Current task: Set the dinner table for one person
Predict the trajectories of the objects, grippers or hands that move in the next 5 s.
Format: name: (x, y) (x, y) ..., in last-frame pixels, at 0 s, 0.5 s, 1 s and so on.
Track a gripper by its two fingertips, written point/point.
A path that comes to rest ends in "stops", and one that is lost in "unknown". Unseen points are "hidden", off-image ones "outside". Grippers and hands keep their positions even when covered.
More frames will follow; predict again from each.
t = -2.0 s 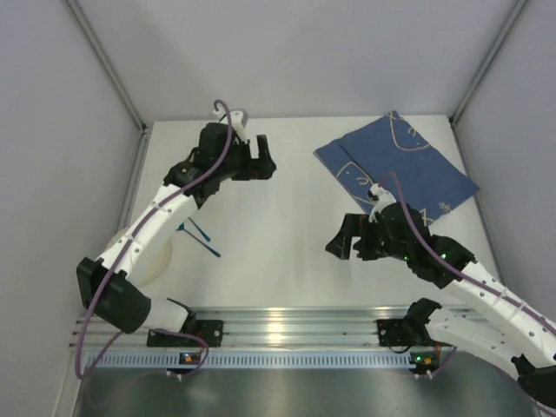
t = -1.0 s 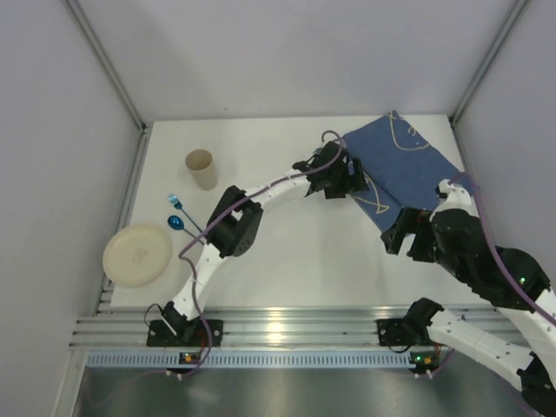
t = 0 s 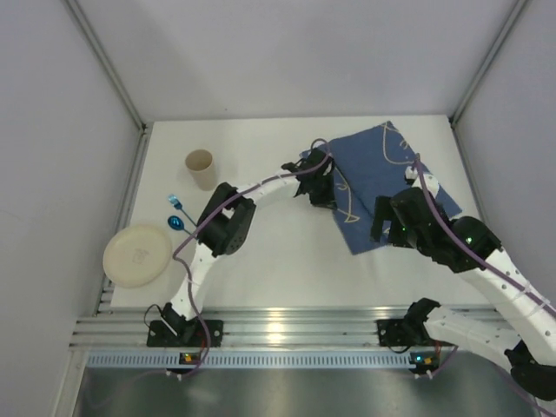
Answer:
blue cloth placemat: (376, 186) (339, 207) (319, 218) (317, 216) (314, 211) (312, 210) (314, 209) (313, 210) (309, 211) stops
robot's left gripper: (335, 207)/(335, 207) (271, 213)/(271, 213) (261, 229)/(261, 229) (261, 222)/(261, 222) (247, 219)/(247, 219) (232, 222)/(232, 222) (231, 212)/(231, 212) (229, 217)/(229, 217) (218, 214)/(236, 214) (213, 163)/(236, 160) (182, 162)/(202, 156)
robot's right gripper: (373, 227)/(409, 232) (344, 230)/(374, 232) (352, 244)/(382, 246) (355, 240)/(378, 243) (373, 236)/(373, 236) (389, 237)/(389, 237) (381, 239)/(393, 243) (382, 228)/(412, 237) (384, 230)/(413, 239) (385, 231)/(415, 240) (387, 233)/(417, 242)

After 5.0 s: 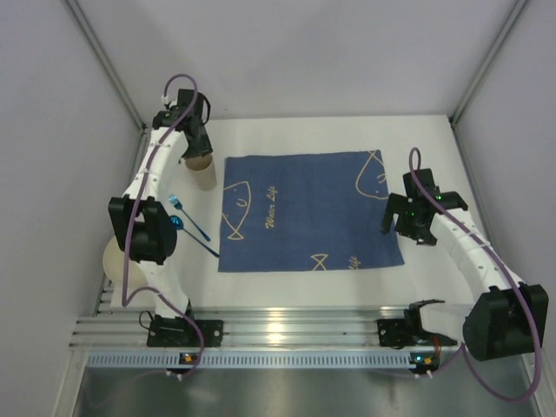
beige cup: (201, 169) (202, 170) (210, 169) (246, 168) (283, 187) (300, 191) (314, 175) (379, 145) (365, 153) stops
robot's left gripper: (181, 162)/(201, 156) (183, 173)/(198, 168) (193, 170)/(194, 169) (231, 164)/(232, 164) (275, 184)/(276, 184) (273, 188)/(292, 190) (259, 180)/(284, 172) (194, 226)/(219, 217) (191, 227)/(216, 217) (185, 226)/(207, 215) (187, 228)/(205, 219)
robot's right gripper: (386, 233)/(417, 241) (387, 236)/(418, 244) (385, 235)/(416, 243) (318, 160)/(346, 162) (299, 181)/(325, 180) (313, 195)/(314, 195) (320, 178)/(321, 178) (385, 145)/(386, 146) (376, 160)/(377, 160) (361, 156)/(385, 164) (355, 146)/(385, 153)

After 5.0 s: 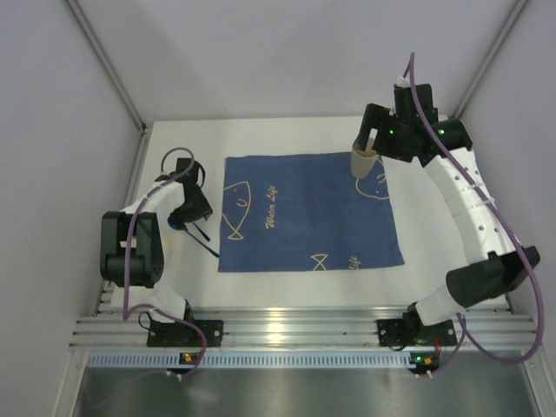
blue fork: (189, 218) (190, 218) (191, 217) (191, 217) (191, 216) (194, 212) (212, 196) (244, 207) (252, 212) stops
blue spoon: (194, 236) (191, 225) stops
robot's left gripper: (187, 228)/(205, 219) (183, 220)/(198, 211) (186, 214)/(200, 206) (187, 213)/(200, 205) (189, 215)/(200, 208) (193, 205)/(193, 205) (208, 185)/(208, 185) (252, 203)/(252, 203) (229, 202)/(250, 197) (178, 237)/(196, 227) (177, 229)/(191, 221)
robot's right gripper: (355, 146)/(385, 153) (368, 187)/(399, 193) (368, 188)/(399, 193) (368, 191)/(399, 197) (368, 194)/(399, 199) (368, 197)/(399, 201) (366, 196)/(396, 200) (371, 206)/(401, 210) (372, 211)/(403, 216) (370, 215)/(401, 219) (370, 216)/(400, 220)

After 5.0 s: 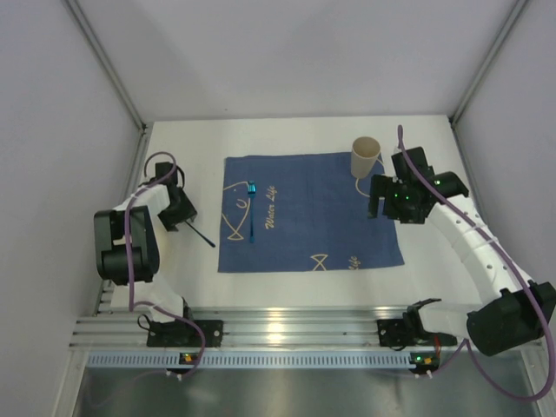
blue spoon: (191, 226) (188, 226) (227, 198) (300, 202) (316, 206) (338, 209) (352, 213) stops
robot's left gripper: (178, 229)/(191, 221) (184, 219)/(184, 219) (223, 185)/(223, 185) (296, 188)/(296, 188) (302, 190)/(302, 190) (247, 204)/(271, 199) (186, 233)/(208, 223) (184, 240)/(206, 231) (171, 245)/(191, 233) (162, 248)/(180, 236) (166, 242)/(172, 239)
robot's right gripper: (370, 216)/(400, 220) (365, 215)/(394, 218) (310, 220)/(333, 216) (291, 219)/(311, 217) (304, 225)/(305, 225) (338, 230)/(338, 230) (352, 229)/(352, 229) (351, 224)/(360, 225) (355, 220)/(367, 220) (362, 220)/(375, 221) (367, 229)/(381, 229)

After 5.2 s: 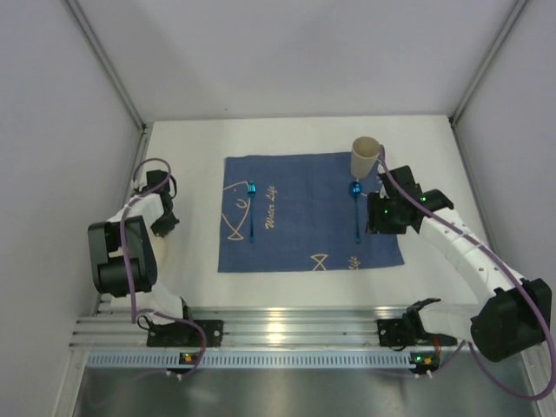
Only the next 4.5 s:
cream plate: (136, 253) (174, 234) (231, 230) (279, 226) (288, 224) (295, 212) (301, 205) stops
robot's left gripper: (164, 235)/(164, 235) (211, 213)/(211, 213) (285, 230)/(285, 230) (307, 240)/(307, 240) (292, 229)/(316, 246) (250, 205)/(285, 215) (230, 211)/(266, 217) (243, 208)/(278, 215) (228, 191)/(262, 193) (204, 191)/(238, 187)
robot's right gripper: (369, 230)/(383, 231) (335, 201)/(361, 204) (305, 181)/(328, 187) (290, 215)/(312, 219) (305, 225)/(308, 225) (312, 207)/(315, 208) (308, 201)/(326, 203) (318, 202)/(344, 203) (346, 198)/(376, 194) (385, 239)/(412, 244)

